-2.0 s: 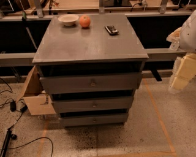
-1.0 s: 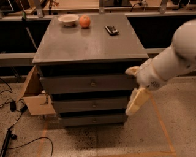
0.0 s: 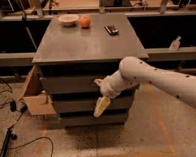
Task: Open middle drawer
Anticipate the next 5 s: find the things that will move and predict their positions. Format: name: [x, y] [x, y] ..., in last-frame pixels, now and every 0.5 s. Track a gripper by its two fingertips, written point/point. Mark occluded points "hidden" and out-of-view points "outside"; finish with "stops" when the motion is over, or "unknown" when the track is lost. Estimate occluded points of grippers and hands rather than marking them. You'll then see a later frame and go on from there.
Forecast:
robot gripper: [94, 81]/[96, 116] [101, 87]/[104, 120] [108, 93]/[112, 125] [114, 98]/[119, 128] [115, 98]/[120, 128] [115, 98]/[119, 127] [114, 97]/[118, 125] [113, 96]/[117, 123] [113, 97]/[116, 118] [113, 98]/[115, 112] [113, 100]/[113, 106]

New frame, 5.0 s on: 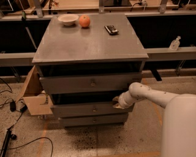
gray wooden drawer: [93, 105] [93, 105] [93, 106] [93, 108] [93, 108] [93, 109] stops
robot gripper: [113, 100]/[113, 106] [113, 100]/[114, 107] [113, 102]/[114, 109] [113, 104]/[114, 113] [113, 105]/[115, 121] [114, 106]/[116, 129] [114, 106]/[115, 127] [114, 107]/[114, 122] [114, 108]/[113, 120] stops

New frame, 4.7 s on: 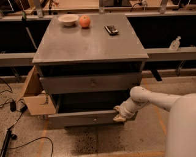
robot gripper: [114, 108]/[113, 120] [114, 108]/[113, 120] [114, 108]/[113, 120] [114, 108]/[113, 121] [114, 108]/[113, 121] [114, 107]/[116, 130] [114, 104]/[118, 134] [116, 99]/[119, 131] [116, 95]/[120, 125] [115, 94]/[121, 121] [115, 97]/[122, 122]

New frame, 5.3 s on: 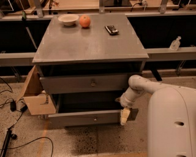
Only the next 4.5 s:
gray wooden drawer: [93, 110] [93, 110] [93, 110] [93, 113] [93, 114] [94, 115] stops
robot gripper: [115, 100]/[123, 124] [115, 105]/[120, 124] [115, 107]/[117, 121] [114, 114]/[116, 124] [114, 118]/[116, 126] [114, 119]/[116, 127] [114, 121]/[116, 128] [116, 120]/[121, 138] [126, 116]/[128, 142] [134, 113]/[133, 144]

